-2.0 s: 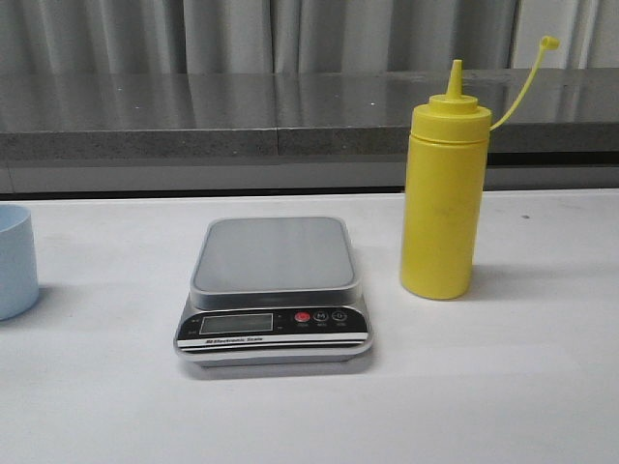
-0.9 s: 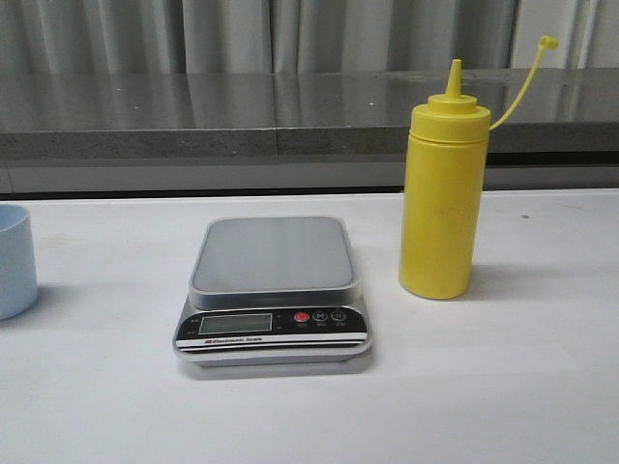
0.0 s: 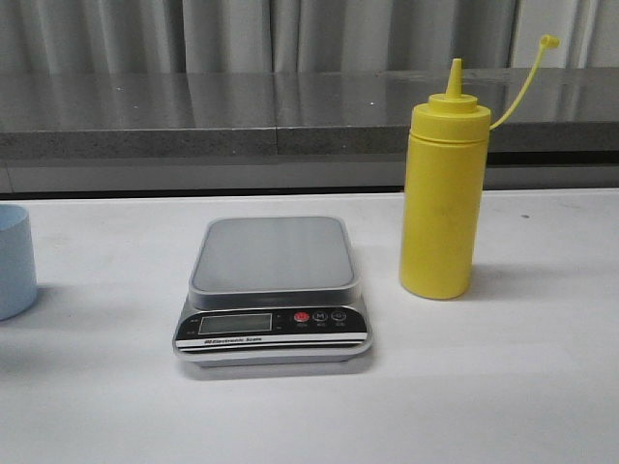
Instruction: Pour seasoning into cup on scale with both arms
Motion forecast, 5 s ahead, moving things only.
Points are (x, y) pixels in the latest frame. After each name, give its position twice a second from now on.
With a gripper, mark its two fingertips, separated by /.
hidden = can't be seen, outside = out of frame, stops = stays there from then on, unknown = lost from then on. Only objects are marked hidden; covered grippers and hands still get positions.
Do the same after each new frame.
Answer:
light blue cup: (0, 262) (0, 262) (0, 262) (1, 261) (2, 260) (21, 190) (118, 145) (200, 162) (239, 189) (264, 206) (267, 207)
robot's left gripper: outside outside outside outside outside outside (51, 111)/(54, 110) (200, 138)/(203, 138) (234, 171)/(236, 171) (229, 178)/(232, 178) (212, 177)/(251, 179)

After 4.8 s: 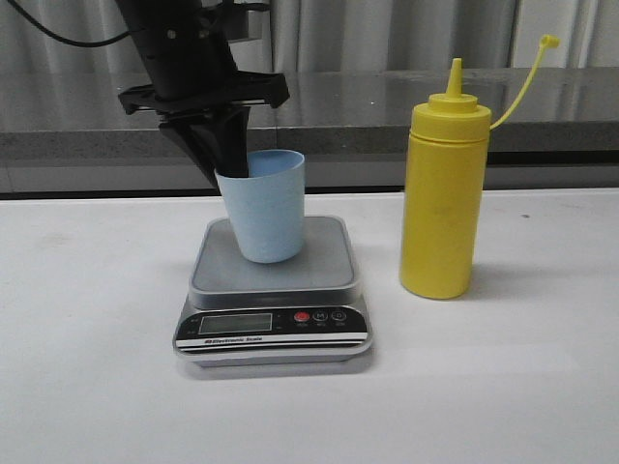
robot's left gripper: (224, 178)/(236, 179) (211, 146)/(262, 146) (59, 17)/(117, 8) outside outside stops
robot's right gripper: outside outside outside outside outside outside outside outside outside outside (610, 121)/outside

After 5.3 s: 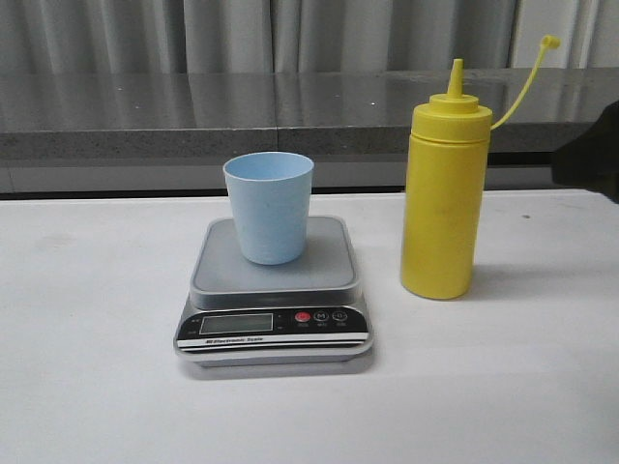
yellow squeeze bottle: (444, 193) (444, 193) (444, 193) (444, 193) (444, 189) (445, 179) (428, 153) (406, 123) (405, 115) (402, 113) (398, 111)
robot's right gripper: (584, 167)/outside (495, 193)/(563, 178) (456, 225)/(518, 209) (418, 180)/(475, 165) (414, 188)/(459, 176) (413, 182)/(459, 167) (401, 156)/(439, 123) (383, 141)/(400, 91) (399, 140)/(395, 85) (386, 140)/(369, 86) (387, 140)/(371, 85)

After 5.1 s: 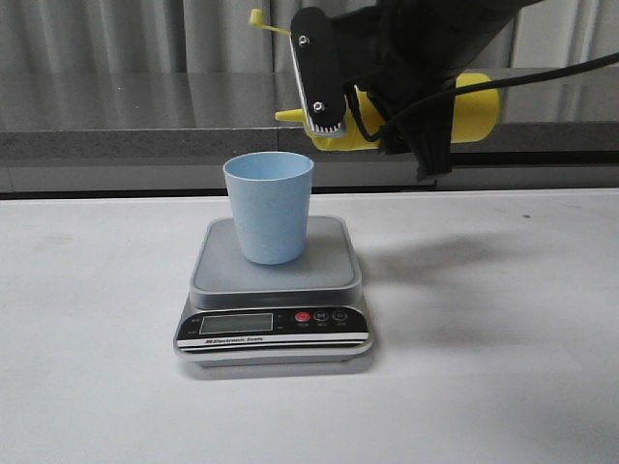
yellow squeeze bottle: (398, 111) (410, 71) (433, 98) (457, 126) (447, 161) (440, 192) (446, 196) stops
robot's right gripper: (385, 140)/(372, 85) (384, 85)/(405, 33) (397, 87)/(442, 65) (425, 116)/(476, 105) (411, 160)/(459, 148) (409, 187)/(455, 174) (409, 195)/(466, 180) (416, 204)/(475, 189) (493, 183)/(566, 173) (615, 95)/outside outside

